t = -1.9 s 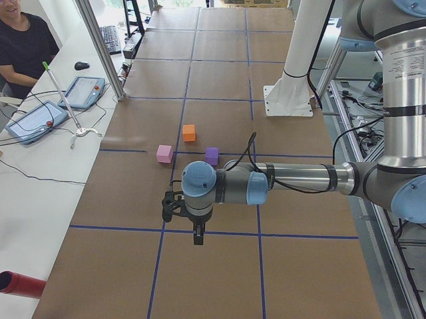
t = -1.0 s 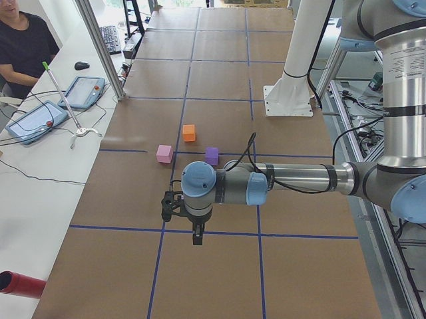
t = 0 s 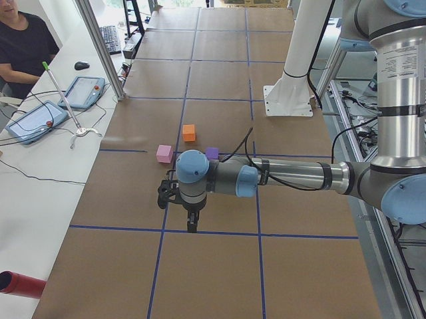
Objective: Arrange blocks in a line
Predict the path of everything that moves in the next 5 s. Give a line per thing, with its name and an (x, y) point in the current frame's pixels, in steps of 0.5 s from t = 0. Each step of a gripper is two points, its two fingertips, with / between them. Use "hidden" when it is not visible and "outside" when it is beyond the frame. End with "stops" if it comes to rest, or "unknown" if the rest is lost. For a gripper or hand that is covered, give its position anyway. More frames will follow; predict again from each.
robot's left gripper: (193, 228)/(196, 204) (180, 196)/(184, 176) (176, 162)/(179, 145) (182, 139)/(184, 124) (187, 135)/(187, 121) (187, 135)/(187, 122) (190, 137)/(189, 124) (191, 139)/(190, 127) (191, 141)/(190, 128) (190, 141)/(189, 130) (189, 138)/(189, 129)

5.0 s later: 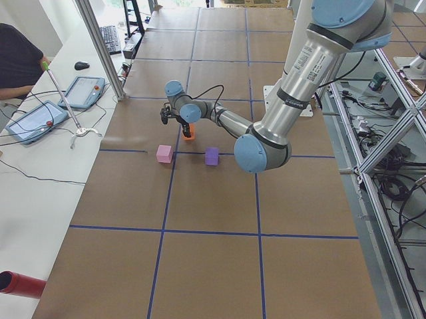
orange block: (188, 132) (180, 132) (175, 139) (179, 145) (183, 151) (186, 154) (188, 155) stops
robot's left gripper: (189, 138)/(189, 129) (180, 130)/(180, 122) (174, 146)/(176, 137) (180, 157)/(182, 148) (182, 160)/(184, 151) (187, 162)/(189, 153) (189, 162)/(191, 153) (191, 162)/(192, 153) (191, 162)/(192, 153) (190, 163)/(192, 151) (189, 164)/(191, 149)

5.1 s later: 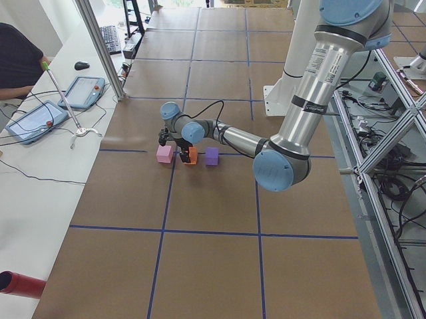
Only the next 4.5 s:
robot's left gripper: (189, 163)/(191, 149) (189, 159)/(191, 145) (187, 153)/(189, 139) (174, 152)/(177, 136) (166, 179)/(173, 162) (187, 209)/(193, 188) (196, 223)/(200, 201) (195, 228)/(197, 205) (197, 234)/(199, 210) (200, 236)/(202, 212)

